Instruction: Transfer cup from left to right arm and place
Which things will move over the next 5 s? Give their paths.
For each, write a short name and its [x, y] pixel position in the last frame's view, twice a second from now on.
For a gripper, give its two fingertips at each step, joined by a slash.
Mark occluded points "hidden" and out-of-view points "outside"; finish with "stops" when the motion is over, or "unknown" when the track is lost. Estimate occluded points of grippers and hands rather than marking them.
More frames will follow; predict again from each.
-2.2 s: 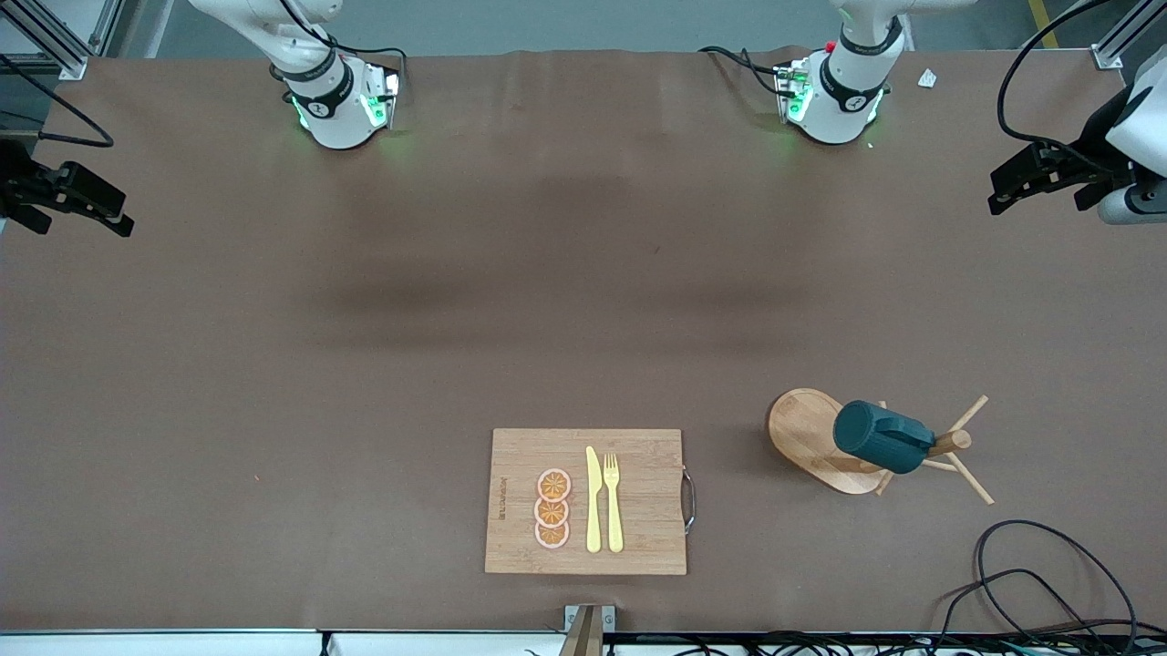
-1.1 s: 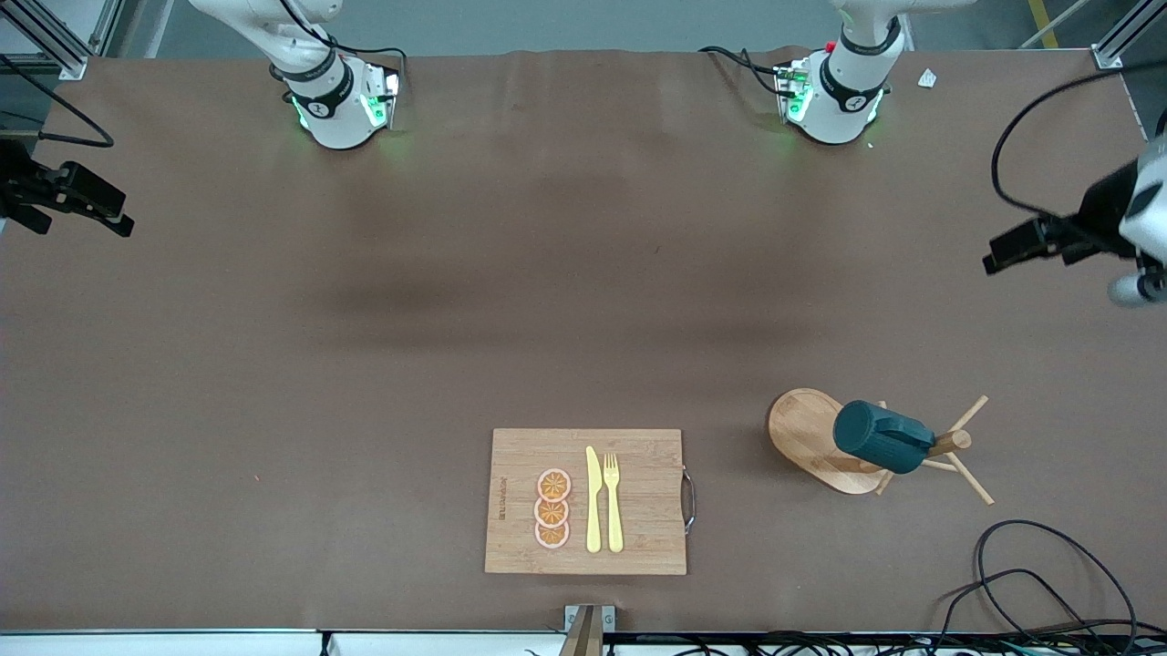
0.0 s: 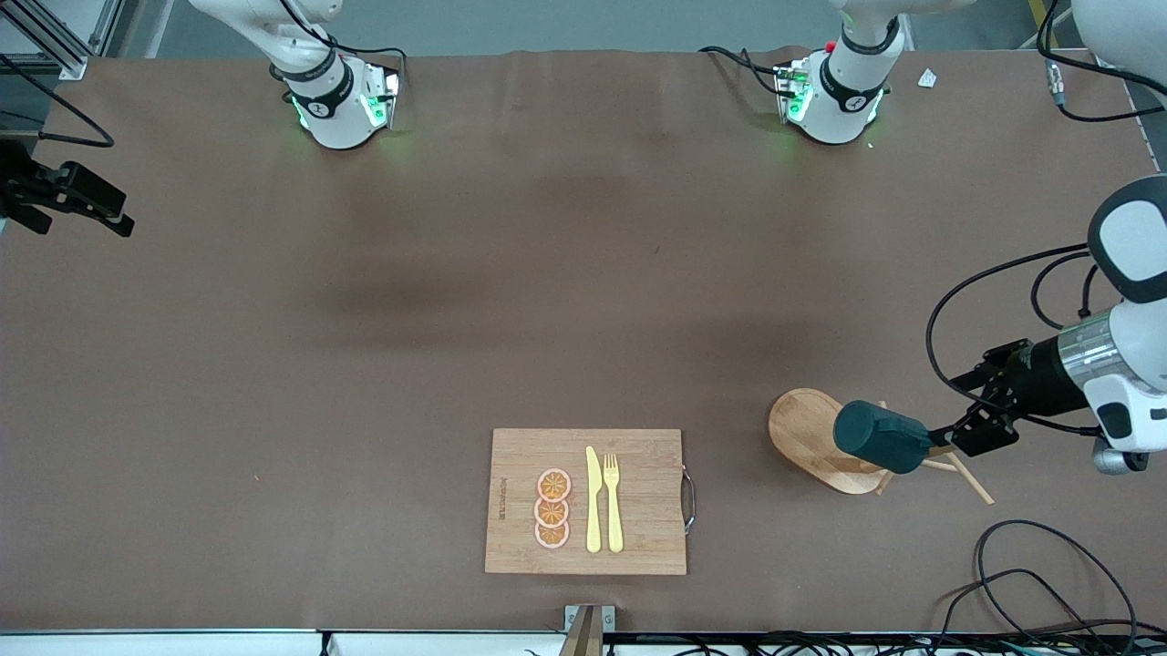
dark teal cup: [882, 436] [882, 436] [882, 436] [882, 436] [882, 437] [880, 441] [879, 444] [830, 430] [733, 406] [661, 383] [606, 360]
robot's left gripper: [935, 439]/[954, 389] [911, 454]/[923, 400] [889, 462]/[899, 407] [884, 465]/[893, 410] [880, 468]/[888, 414] [874, 470]/[881, 417] [875, 470]/[880, 421] [827, 454]/[844, 408] [704, 410]/[740, 376] [631, 384]/[677, 363] [565, 351]/[611, 334]

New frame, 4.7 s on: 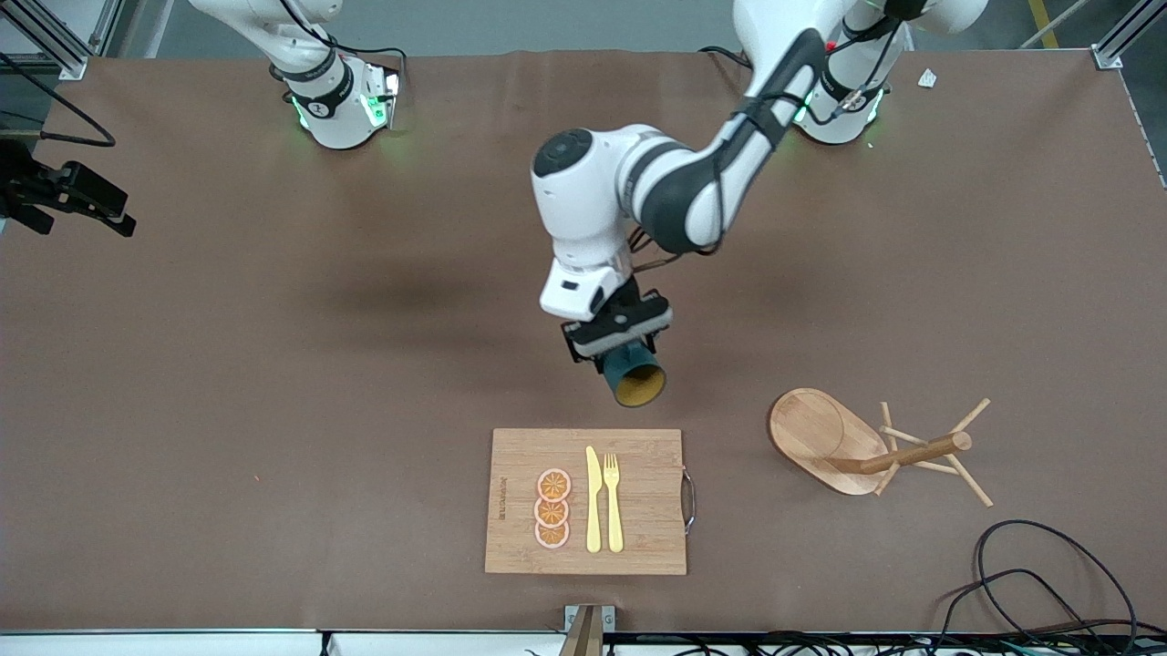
dark teal cup: [631, 374] [587, 350] [545, 327] [538, 317] stops
robot's left gripper: [598, 367]/[645, 349] [543, 343]/[587, 328] [521, 333]/[562, 324] [518, 324]/[559, 317] [518, 321]/[564, 313] [515, 252]/[558, 235] [508, 201]/[553, 175] [613, 193]/[673, 158] [827, 275]/[897, 242] [953, 299]/[1028, 276] [994, 264]/[1071, 251]
robot's right gripper: [53, 227]/[129, 230] [53, 227]/[130, 230] [53, 227]/[130, 230] [53, 227]/[130, 230] [53, 227]/[130, 230] [53, 227]/[130, 230] [56, 227]/[132, 229] [96, 229]/[168, 231] [192, 260]/[258, 264] [315, 300]/[374, 304] [420, 314]/[473, 319]

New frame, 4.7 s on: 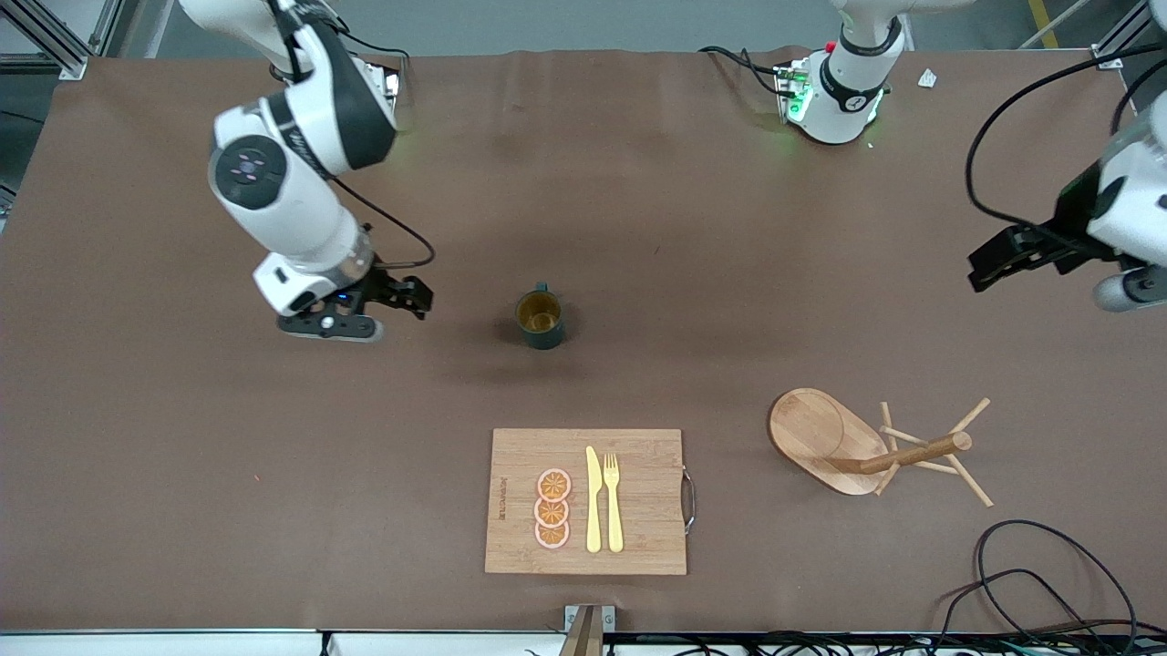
dark teal cup: [540, 319] [540, 319] [540, 319] [540, 319] [540, 319] [540, 320] [534, 324] [465, 322] [370, 323] [287, 330] [238, 338]
robot's left gripper: [977, 285]/[1055, 268] [977, 254]/[1052, 243] [958, 247]/[1031, 241] [979, 235]/[1054, 228] stops
robot's right gripper: [363, 310]/[420, 314] [449, 315]/[500, 321] [470, 311]/[520, 317] [487, 314]/[536, 319] [502, 315]/[539, 319] [512, 322]/[527, 323] [518, 323]/[520, 323] [448, 323]/[450, 323] [326, 335]/[329, 334] [265, 352]/[267, 349] [224, 360]/[225, 358]

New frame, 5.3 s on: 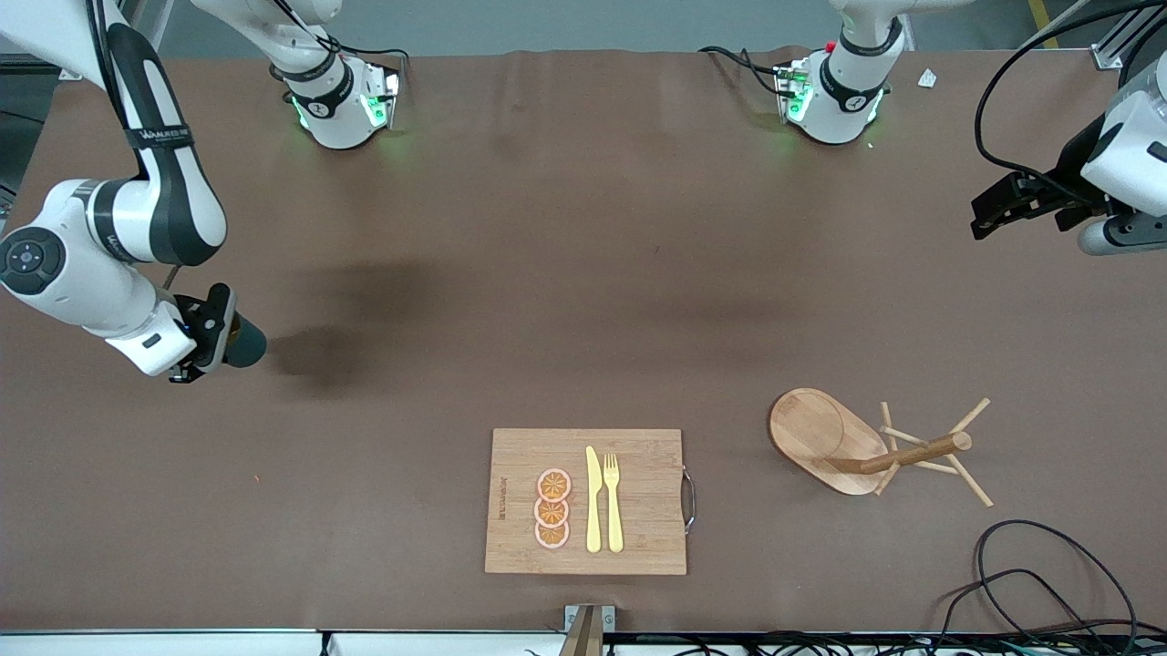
robot's right gripper: [219, 360]/[220, 357] [216, 359]/[216, 357] [216, 358]/[216, 355] [231, 361]/[231, 358] [241, 364]/[244, 351] [234, 376]/[243, 331] [202, 373]/[213, 323] [110, 354]/[140, 298] [68, 301]/[127, 262] [84, 258]/[151, 246] [87, 247]/[155, 242]

